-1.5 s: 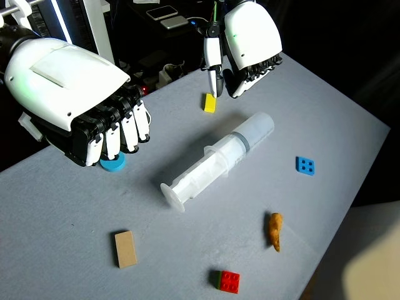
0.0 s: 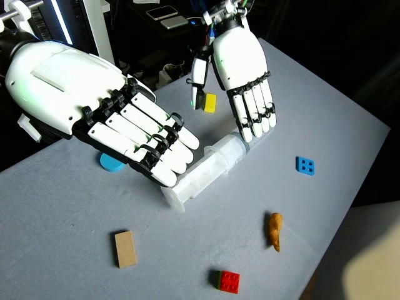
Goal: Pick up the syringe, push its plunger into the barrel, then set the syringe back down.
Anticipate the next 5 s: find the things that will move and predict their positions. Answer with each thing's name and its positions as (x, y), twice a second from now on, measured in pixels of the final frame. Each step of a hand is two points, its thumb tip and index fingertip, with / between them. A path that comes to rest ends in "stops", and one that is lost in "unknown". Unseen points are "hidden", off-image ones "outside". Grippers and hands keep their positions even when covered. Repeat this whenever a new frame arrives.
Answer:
large translucent plastic syringe: (220, 159) (220, 159) (220, 159) (220, 158) (219, 158) (216, 156) (217, 157) (218, 155) (225, 149) (232, 153) (238, 150)
left robot hand: (153, 100)/(196, 145) (153, 100)/(195, 145) (152, 101)/(195, 146) (152, 100)/(196, 144) (152, 99)/(197, 142) (152, 99)/(198, 141) (152, 99)/(198, 142) (154, 96)/(198, 143) (156, 93)/(198, 144) (157, 82)/(187, 160) (148, 66)/(174, 169)
right robot hand: (196, 108)/(248, 141) (197, 119)/(246, 152) (198, 131)/(244, 163) (202, 139)/(246, 171) (205, 145)/(247, 178) (205, 142)/(247, 181) (207, 142)/(244, 181) (210, 140)/(239, 173) (212, 136)/(240, 165) (218, 133)/(249, 166) (224, 126)/(254, 166)

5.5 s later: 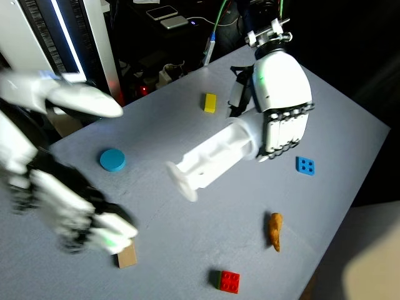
large translucent plastic syringe: (241, 139) (245, 136) (248, 135) (252, 135) (261, 132) (271, 129) (280, 123) (286, 117) (288, 114) (279, 119) (259, 130)
left robot hand: (121, 112)/(136, 226) (146, 113)/(164, 205) (164, 108)/(180, 194) (183, 102)/(197, 183) (203, 95)/(218, 174) (223, 87)/(240, 165) (240, 73)/(259, 150) (251, 59)/(272, 131) (255, 50)/(278, 121) (238, 53)/(267, 130) (205, 59)/(246, 145)
right robot hand: (231, 119)/(260, 160) (233, 117)/(262, 156) (235, 117)/(264, 156) (238, 117)/(267, 156) (243, 117)/(275, 154) (249, 117)/(284, 152) (253, 115)/(288, 150) (254, 114)/(287, 149) (253, 112)/(284, 150) (243, 114)/(273, 154) (227, 117)/(249, 160)

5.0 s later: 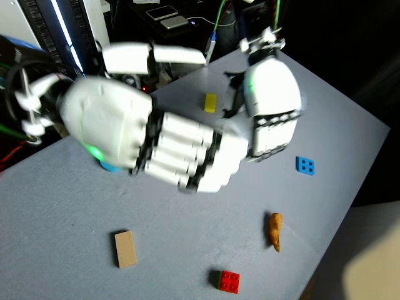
large translucent plastic syringe: (259, 130) (243, 140) (232, 149) (229, 153) (227, 155) (225, 158) stops
left robot hand: (205, 59)/(246, 145) (193, 83)/(240, 147) (175, 100)/(227, 148) (166, 108)/(219, 150) (164, 113)/(219, 153) (163, 118)/(218, 156) (163, 119)/(217, 158) (162, 120)/(217, 159) (162, 124)/(196, 160) (156, 129)/(171, 154) (154, 129)/(167, 152)
right robot hand: (227, 117)/(249, 160) (210, 127)/(237, 169) (202, 134)/(226, 178) (199, 138)/(223, 184) (197, 141)/(225, 190) (196, 145)/(227, 196) (188, 142)/(236, 199) (209, 137)/(271, 178) (224, 127)/(274, 153) (227, 119)/(251, 123) (229, 118)/(246, 118)

